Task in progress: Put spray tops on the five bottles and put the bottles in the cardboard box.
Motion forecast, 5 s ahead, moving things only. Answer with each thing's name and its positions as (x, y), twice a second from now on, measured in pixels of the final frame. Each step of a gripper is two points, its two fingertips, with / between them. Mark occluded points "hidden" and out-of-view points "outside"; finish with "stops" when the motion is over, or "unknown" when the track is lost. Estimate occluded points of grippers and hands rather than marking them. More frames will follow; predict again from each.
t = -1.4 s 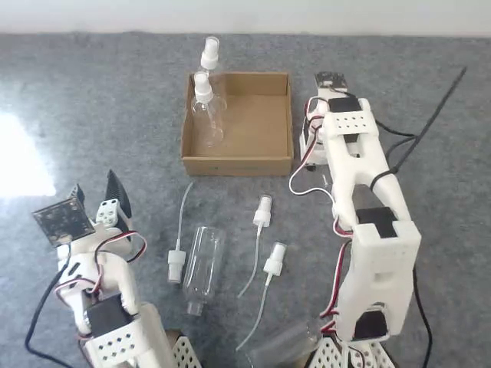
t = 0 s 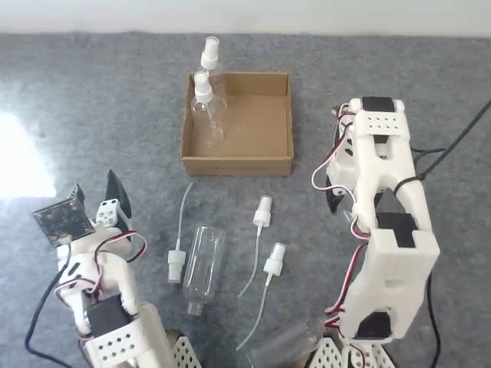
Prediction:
clear plastic bottle: (349, 210) (348, 211) (346, 212) (345, 212) (345, 212) (344, 212) (343, 212) (343, 212) (340, 211) stops
right gripper: (333, 213)/(373, 207) (330, 223)/(369, 213) (326, 233)/(366, 220) (327, 238)/(365, 223) (332, 238)/(367, 221) (331, 238)/(365, 219) (329, 239)/(362, 217) (328, 239)/(361, 216) (325, 235)/(357, 214) stops

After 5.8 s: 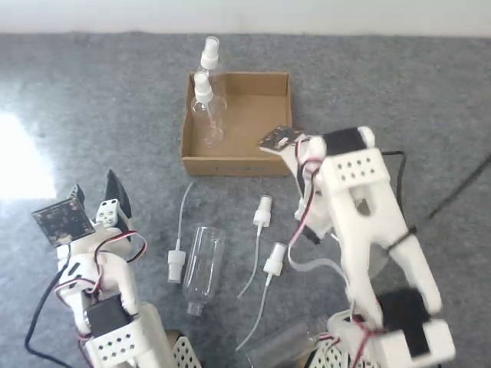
clear plastic bottle: (328, 215) (309, 222) (302, 225) (305, 230) (311, 227) (319, 224) (336, 218) (352, 212) (363, 209) (369, 208) (374, 208)
left gripper: (77, 184)/(110, 169) (77, 184)/(110, 169) (84, 181)/(117, 168) (84, 181)/(117, 168) (105, 178)/(141, 170) (128, 176)/(166, 173) (160, 182)/(201, 184) (193, 187)/(235, 195) (216, 193)/(257, 203) (231, 201)/(267, 213) (239, 207)/(271, 223)
right gripper: (315, 242)/(347, 219) (292, 239)/(325, 215) (277, 222)/(314, 205) (282, 228)/(318, 207) (288, 223)/(323, 203) (297, 218)/(331, 199) (314, 209)/(351, 195) (330, 200)/(370, 192) (341, 196)/(382, 191) (349, 194)/(389, 191) (354, 194)/(394, 192)

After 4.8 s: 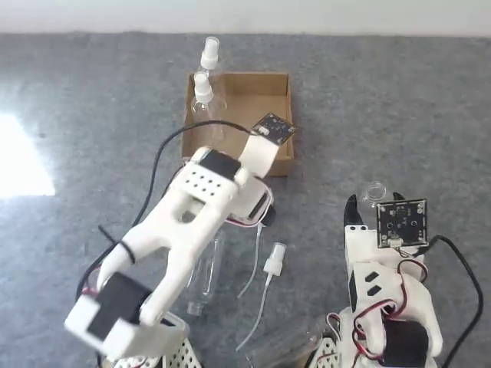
clear plastic bottle: (374, 208) (374, 208) (375, 208) (375, 208) (375, 208) (375, 208) (375, 208) (364, 209) (335, 211) (306, 213) (283, 206)
white spray top with tube: (258, 234) (258, 234) (253, 233) (247, 232) (246, 232) (243, 230) (239, 224) (229, 211) (209, 187) (190, 164) (178, 156)
left gripper: (238, 207)/(271, 222) (240, 206)/(270, 223) (246, 205)/(270, 218) (252, 210)/(265, 219) (254, 213)/(265, 222) (251, 211)/(263, 220) (247, 203)/(260, 211) (234, 191)/(248, 198) (208, 171)/(225, 176) (182, 151)/(202, 154) (166, 144)/(188, 147)
right gripper: (354, 194)/(394, 192) (354, 194)/(394, 192) (355, 194)/(396, 192) (355, 194)/(396, 192) (355, 194)/(396, 192) (355, 194)/(396, 192) (355, 194)/(396, 192) (343, 197)/(382, 192) (312, 205)/(349, 192) (282, 212)/(315, 191) (259, 209)/(292, 182)

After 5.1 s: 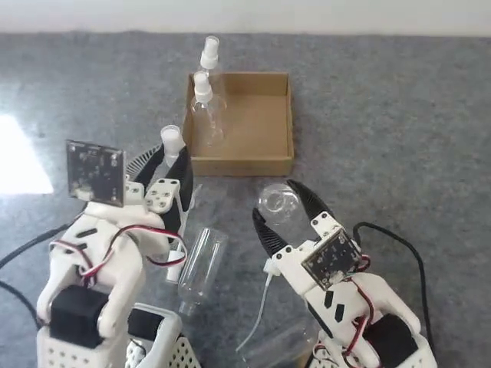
clear plastic bottle: (278, 204) (257, 194) (249, 204) (249, 208) (251, 208) (253, 206) (252, 203) (251, 200) (249, 198) (248, 196) (249, 194)
white spray top with tube: (176, 155) (169, 157) (141, 154) (128, 142) (128, 132) (131, 124) (141, 124) (151, 129) (162, 135) (173, 141) (201, 156)
left gripper: (163, 143)/(185, 146) (156, 149)/(178, 152) (125, 151)/(149, 149) (107, 143)/(133, 136) (103, 136)/(131, 126) (101, 130)/(130, 118) (110, 129)/(138, 118) (122, 131)/(148, 122) (133, 135)/(160, 127) (144, 139)/(173, 133) (172, 152)/(202, 152)
right gripper: (255, 208)/(288, 180) (236, 194)/(269, 167) (230, 205)/(262, 179) (229, 211)/(262, 184) (232, 211)/(264, 184) (234, 210)/(267, 183) (232, 205)/(262, 179) (229, 202)/(259, 176) (228, 200)/(257, 174) (226, 198)/(254, 172) (227, 196)/(255, 170)

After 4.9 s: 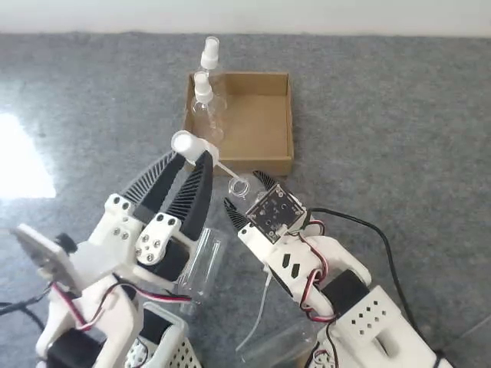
clear plastic bottle: (248, 195) (255, 189) (253, 189) (254, 189) (255, 189) (255, 189) (255, 189) (255, 189) (255, 189) (255, 189) (260, 186)
white spray top with tube: (206, 156) (183, 159) (182, 161) (194, 163) (205, 165) (218, 166) (221, 166) (227, 168) (239, 170) (243, 171) (247, 171)
left gripper: (176, 150)/(206, 151) (154, 159)/(184, 157) (151, 163)/(183, 160) (164, 163)/(195, 162) (177, 163)/(206, 164) (191, 162)/(219, 163) (195, 160)/(223, 162) (203, 160)/(230, 164) (218, 160)/(243, 165) (225, 161)/(249, 167) (230, 161)/(253, 167)
right gripper: (226, 198)/(254, 171) (232, 190)/(262, 165) (230, 192)/(259, 166) (231, 191)/(260, 165) (233, 190)/(262, 164) (233, 189)/(262, 164) (233, 189)/(262, 164) (233, 189)/(262, 164) (233, 189)/(262, 164) (233, 189)/(262, 164) (237, 187)/(267, 162)

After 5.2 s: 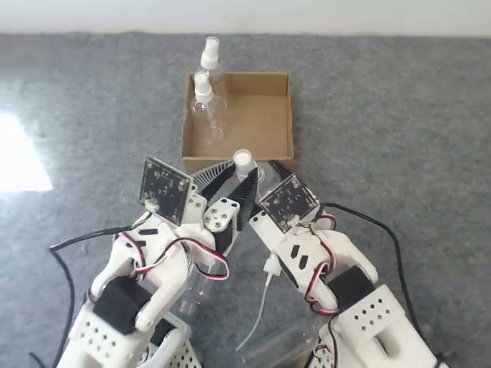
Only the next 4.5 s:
white spray top with tube: (250, 170) (255, 172) (244, 155) (252, 163) (254, 167) (257, 168) (260, 169) (261, 169) (261, 169) (261, 161)
left gripper: (234, 162)/(256, 167) (240, 163)/(263, 169) (252, 169)/(265, 173) (248, 173)/(268, 190) (226, 168)/(252, 189) (193, 156)/(227, 169) (161, 144)/(201, 149) (133, 155)/(171, 152) (107, 172)/(140, 161) (91, 171)/(123, 158)
right gripper: (239, 186)/(269, 161) (240, 186)/(271, 160) (241, 185)/(272, 160) (241, 186)/(271, 160) (242, 185)/(273, 160) (244, 182)/(276, 159) (247, 180)/(278, 158) (247, 179)/(278, 158) (247, 179)/(278, 158) (244, 169)/(277, 150)

